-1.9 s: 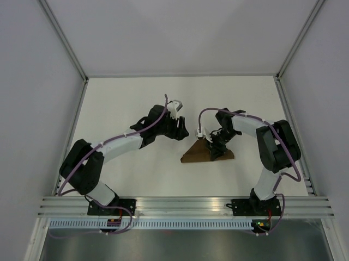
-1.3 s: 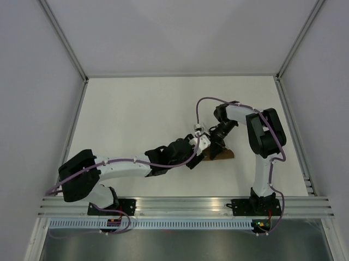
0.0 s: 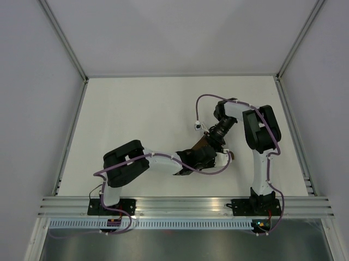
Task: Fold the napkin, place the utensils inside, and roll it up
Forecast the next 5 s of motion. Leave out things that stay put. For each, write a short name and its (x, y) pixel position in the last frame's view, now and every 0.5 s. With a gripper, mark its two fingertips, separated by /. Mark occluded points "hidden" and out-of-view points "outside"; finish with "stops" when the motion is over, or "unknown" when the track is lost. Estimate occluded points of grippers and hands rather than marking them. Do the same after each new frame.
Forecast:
robot's left gripper: (208, 156)/(209, 160) (208, 156)/(209, 159) (207, 156)/(208, 158) (209, 161)/(210, 162) (206, 160)/(209, 163) (197, 146)/(202, 150) (177, 131)/(186, 135) (182, 138)/(192, 146) (201, 151)/(206, 163) (204, 154)/(207, 163) (206, 158)/(207, 162)
robot's right gripper: (212, 159)/(211, 155) (220, 136)/(222, 130) (227, 154)/(229, 143) (212, 164)/(213, 150) (210, 162)/(210, 156) (210, 162)/(209, 157) (209, 161)/(209, 157) (209, 159)/(209, 156) (209, 160)/(209, 157) (209, 161)/(209, 159) (210, 162)/(209, 158)

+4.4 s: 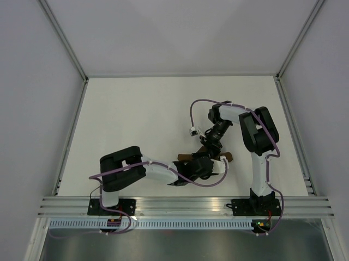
brown napkin: (206, 156) (206, 156) (206, 156) (205, 154) (204, 154) (204, 154) (202, 153) (197, 147) (192, 141) (188, 137) (187, 135)
robot's left gripper: (203, 153)/(207, 164) (206, 158)/(207, 162) (206, 157)/(208, 162) (204, 154)/(205, 158) (206, 155)/(207, 157) (206, 156)/(208, 158) (203, 154)/(206, 157) (191, 132)/(197, 135) (167, 135)/(174, 134) (169, 142)/(177, 140) (172, 137)/(180, 133)
robot's right gripper: (209, 161)/(209, 159) (210, 163)/(209, 159) (209, 145)/(210, 138) (228, 133)/(231, 125) (222, 157)/(224, 143) (209, 162)/(209, 148) (208, 157)/(208, 152) (205, 155)/(206, 151) (195, 147)/(197, 143) (186, 141)/(189, 138) (183, 141)/(187, 137)

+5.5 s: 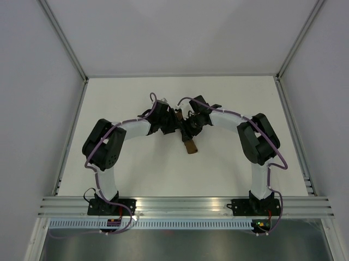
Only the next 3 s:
robot's left gripper: (175, 130)/(183, 127) (179, 127)/(186, 124) (181, 126)/(188, 124) (181, 126)/(188, 124) (181, 125)/(189, 123) (166, 100)/(174, 98) (148, 116)/(158, 116)
robot's right gripper: (183, 140)/(188, 136) (185, 141)/(191, 136) (186, 139)/(192, 134) (187, 138)/(194, 133) (188, 133)/(195, 129) (197, 119)/(204, 115) (220, 111)/(230, 106)

